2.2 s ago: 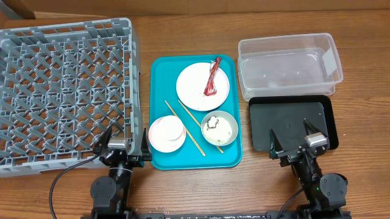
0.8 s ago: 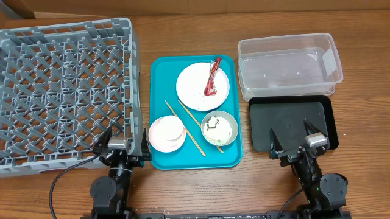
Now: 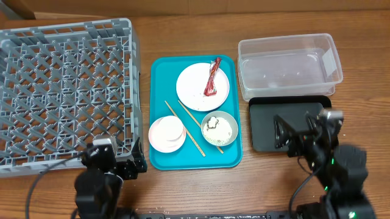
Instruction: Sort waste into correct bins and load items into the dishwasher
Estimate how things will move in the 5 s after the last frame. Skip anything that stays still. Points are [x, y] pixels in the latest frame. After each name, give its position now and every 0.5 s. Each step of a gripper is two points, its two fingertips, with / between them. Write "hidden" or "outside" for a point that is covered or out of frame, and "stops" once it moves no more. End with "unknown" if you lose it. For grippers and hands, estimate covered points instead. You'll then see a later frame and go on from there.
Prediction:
red wrapper: [212, 77] [212, 77] hidden hidden hidden [249, 73] stops
crumpled white napkin: [199, 89] [199, 89] [199, 89] [199, 89] [199, 89] [199, 89] hidden hidden [263, 35] [265, 60] [266, 80]
robot's left gripper: [106, 143]/[139, 139] [104, 142]/[138, 135] [106, 139]/[140, 133] stops
robot's right gripper: [275, 116]/[305, 114] [257, 87]/[285, 89] [194, 70]/[221, 60] [204, 84]/[216, 82] [232, 56]/[232, 56] [243, 52]/[260, 54] [188, 97]/[203, 90] [200, 100]/[201, 100] [268, 55]/[269, 55] [277, 56]/[302, 64] [228, 117]/[244, 110]

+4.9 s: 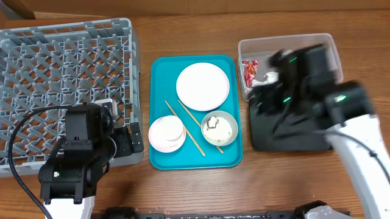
grey bowl: [219, 128] [219, 128] [221, 127] [235, 123] [267, 114] [287, 110] [294, 111] [289, 111] [283, 111] [263, 103] [204, 77]
white rice: [218, 130] hidden hidden [236, 126] [273, 122] [285, 127] stops
brown food scrap: [212, 123] hidden hidden hidden [273, 115] [296, 123] [300, 125] [300, 125] [300, 125] [300, 125] hidden
robot's right gripper: [247, 101]/[268, 97] [199, 142]/[209, 135] [205, 139]/[206, 139] [220, 117]/[220, 117] [263, 110]/[263, 110] [298, 101]/[298, 101] [305, 101]/[305, 101] [300, 102]/[300, 102] [289, 104]/[289, 104] [267, 100]/[268, 100] [194, 89]/[194, 89]

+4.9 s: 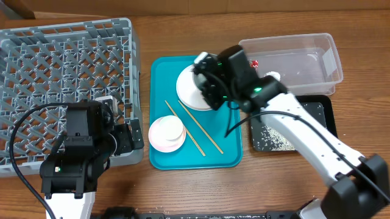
grey bowl: [205, 74] [199, 86] stops
white cup: [170, 128] [170, 128] [171, 129] [172, 131] [172, 133] [188, 103] [193, 88] [193, 88] [193, 87] [139, 106] [85, 124]
robot's left gripper: [106, 134]/[140, 128] [101, 140]/[136, 132] [98, 141]/[133, 133] [98, 141]/[133, 133] [98, 141]/[133, 133] [112, 129]/[145, 123] [176, 85]/[188, 99] [195, 87]/[198, 109] [195, 86]/[200, 99] [113, 116]/[131, 109] [69, 135]/[86, 122]
robot's right gripper: [200, 88]/[200, 88] [198, 104]/[203, 99] [181, 122]/[192, 115] [182, 127]/[193, 122] [182, 132]/[185, 131] [198, 101]/[198, 101] [207, 88]/[207, 88] [206, 89]/[206, 89] [205, 90]/[206, 91] [265, 93]/[275, 96] [279, 95]/[291, 98]

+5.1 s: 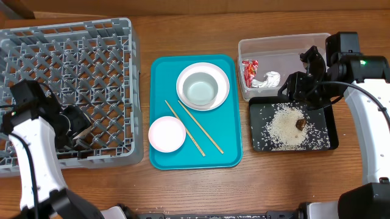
pink bowl: [167, 134] [167, 134] [168, 133] [157, 104] [120, 74] [103, 67] [95, 77] [93, 84] stops
wooden chopstick: [185, 128] [185, 128] [185, 128] [193, 123] stops
robot's left gripper: [71, 136]/[88, 123] [105, 104]/[135, 95] [182, 131]/[192, 134] [176, 105]/[176, 105] [118, 69]/[118, 69] [106, 66]/[106, 66] [87, 87]/[92, 76] [114, 71]/[138, 71] [192, 79]/[216, 93] [208, 100]/[208, 100] [179, 49]/[179, 49]
robot's right gripper: [279, 95]/[292, 98] [275, 95]/[296, 100] [272, 94]/[297, 100] [272, 94]/[297, 100] [272, 95]/[297, 101] [272, 95]/[297, 102] [272, 95]/[297, 102] [286, 101]/[316, 111] stops

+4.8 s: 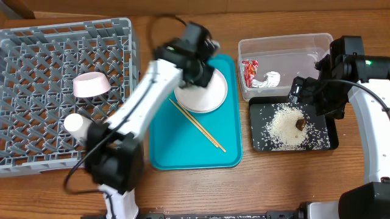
grey bowl: hidden [119, 38] [115, 38] [108, 39] [102, 39] [99, 43] [97, 48] [96, 53] stops
robot's left gripper: [204, 76]/[204, 76] [128, 35]/[129, 35] [102, 42]/[102, 42] [97, 41]/[97, 41] [95, 38]/[95, 38] [98, 42]/[98, 42] [84, 54]/[79, 43] [75, 69]/[87, 47] [156, 104]/[184, 91] [181, 141]/[205, 136] [182, 138]/[206, 133]

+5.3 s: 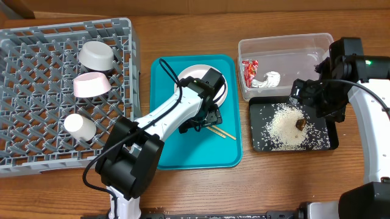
wooden chopstick: [196, 120] [189, 127] [177, 129] [177, 129] [176, 129] [176, 129] [171, 125] [138, 105] hidden hidden [126, 103]
wooden chopstick: [206, 122] [206, 122] [205, 137] [205, 137] [205, 137] [205, 137] [209, 133] [211, 131] stops
robot's left gripper: [187, 128]/[212, 122] [184, 138]/[201, 134] [178, 133]/[178, 133] [152, 104]/[152, 104] [166, 125]/[176, 122] [175, 139]/[185, 137] [180, 139]/[180, 139] [132, 100]/[132, 100] [119, 106]/[130, 103] [180, 112]/[192, 109] [205, 131]/[219, 128]

